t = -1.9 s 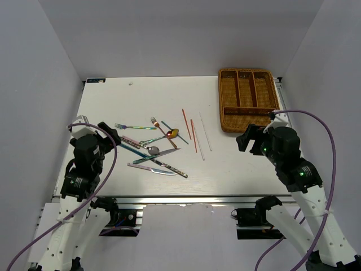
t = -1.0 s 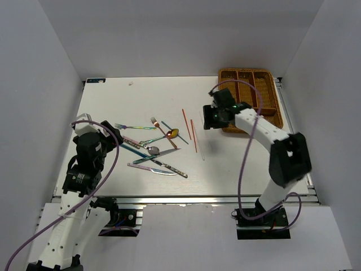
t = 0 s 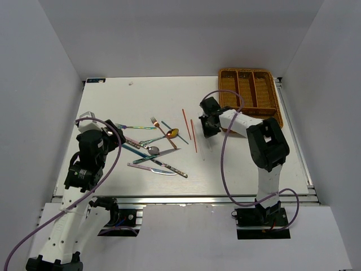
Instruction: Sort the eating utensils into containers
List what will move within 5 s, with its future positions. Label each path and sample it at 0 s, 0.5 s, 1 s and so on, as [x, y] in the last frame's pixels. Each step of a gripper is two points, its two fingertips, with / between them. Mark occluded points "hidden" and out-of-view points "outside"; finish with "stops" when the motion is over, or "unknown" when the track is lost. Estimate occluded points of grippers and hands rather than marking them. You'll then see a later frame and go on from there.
white chopstick: [206, 132] [219, 90] [227, 83] [232, 84] [230, 91] stops
white chopstick: [199, 141] [199, 141] [199, 141] [199, 141] [199, 141] [199, 141] [197, 141] [209, 127] [228, 91] stops
robot's right gripper: [206, 137]/[206, 137] [219, 97]/[219, 97] [228, 89]/[228, 89] [229, 89]/[235, 89] [205, 102]/[212, 101] [200, 146]/[205, 144] [200, 148]/[203, 147] [211, 139]/[211, 139] [232, 82]/[232, 82] [225, 94]/[235, 96] [197, 107]/[204, 106]

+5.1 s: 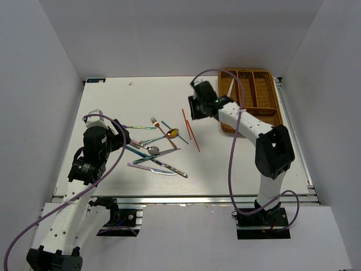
orange chopstick: [193, 136] [193, 136] [195, 133] [211, 114] [237, 86] [232, 89] [233, 90] stops
robot's right gripper: [193, 116]/[198, 115] [190, 132]/[193, 130] [191, 128]/[191, 128] [210, 102]/[210, 102] [233, 80]/[233, 80] [234, 80]/[234, 80] [232, 79]/[236, 80] [223, 86]/[232, 88] [172, 112]/[178, 110] [179, 119]/[183, 118] [180, 119]/[180, 119]

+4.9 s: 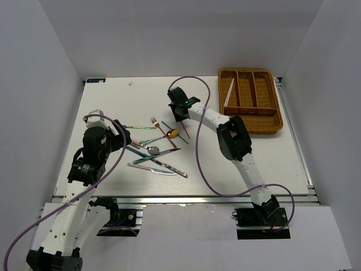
orange chopstick: [183, 124] [214, 98] [231, 89] [232, 94] stops
teal chopstick: [175, 133] [175, 133] [175, 133] [175, 133] [175, 133] [175, 133] [175, 132] [185, 116] [224, 81] [227, 87] [226, 94]
robot's right gripper: [180, 119]/[180, 119] [205, 89]/[205, 89] [232, 83]/[232, 83] [225, 81]/[233, 83] [164, 112]/[168, 110] [167, 126]/[172, 122] [167, 127]/[169, 126] [182, 106]/[182, 106] [227, 65]/[227, 65] [231, 77]/[231, 77] [219, 75]/[235, 76]

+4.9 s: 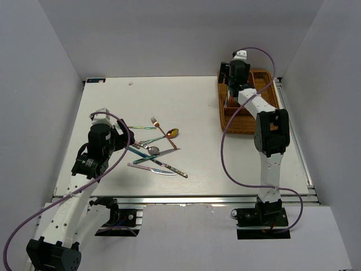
copper fork: [164, 133] [164, 133] [164, 133] [164, 133] [179, 118] [221, 78] [240, 82] [243, 90] stops
robot's left gripper: [115, 139]/[132, 133] [114, 138]/[132, 133] [114, 138]/[132, 133] [114, 138]/[132, 133] [114, 138]/[132, 133] [114, 139]/[132, 133] [111, 142]/[129, 135] [116, 125]/[131, 114] [125, 124]/[133, 110] [130, 133]/[134, 124] [131, 128]/[131, 127]
robot's right gripper: [223, 76]/[238, 77] [161, 113]/[168, 108] [163, 130]/[167, 126] [161, 133]/[165, 131] [162, 130]/[162, 130] [205, 76]/[205, 76] [245, 85]/[245, 85] [241, 81]/[252, 83] [224, 83]/[238, 85] [210, 111]/[223, 111] [208, 115]/[221, 115]

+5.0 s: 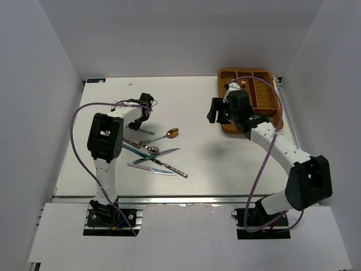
iridescent fork: [135, 128] [140, 121] [168, 115] [170, 112] [182, 107] [221, 97] [246, 91] stops
robot's left gripper: [131, 128]/[131, 128] [138, 119]/[138, 119] [166, 108]/[166, 108] [169, 108]/[169, 108] [157, 101]/[172, 92] [141, 108]/[159, 102] [135, 120]/[154, 118] [136, 123]/[155, 123] [153, 135]/[166, 140] [154, 139]/[163, 143] [159, 135]/[159, 135]
robot's right gripper: [208, 116]/[221, 115] [196, 121]/[209, 119] [174, 126]/[182, 123] [170, 127]/[170, 127] [181, 118]/[181, 118] [240, 97]/[240, 97] [245, 97]/[249, 98] [239, 91]/[255, 95] [224, 112]/[239, 114] stops

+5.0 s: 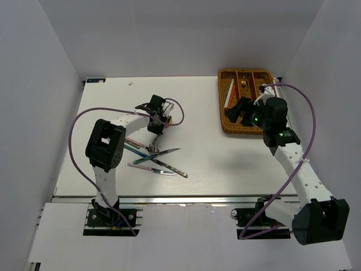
iridescent spoon with gold bowl: [160, 132] [174, 116] [203, 120] [224, 96] [260, 81] [270, 80] [271, 83] [262, 90] stops
robot's left gripper: [160, 134]/[160, 134] [175, 119]/[175, 119] [207, 124]/[207, 124] [194, 120]/[209, 121] [157, 142]/[174, 146] [151, 155]/[167, 160] [150, 155]/[167, 160] [131, 148]/[150, 147] [119, 134]/[135, 125] [135, 137]/[144, 128] [142, 147]/[150, 138]
robot's right gripper: [226, 112]/[240, 114] [208, 123]/[218, 126] [203, 105]/[212, 106] [215, 94]/[216, 93] [265, 66]/[266, 66] [278, 63]/[279, 63] [272, 69]/[275, 68] [264, 64]/[281, 63] [205, 84]/[222, 82] [218, 117]/[234, 118] [216, 120]/[232, 120]

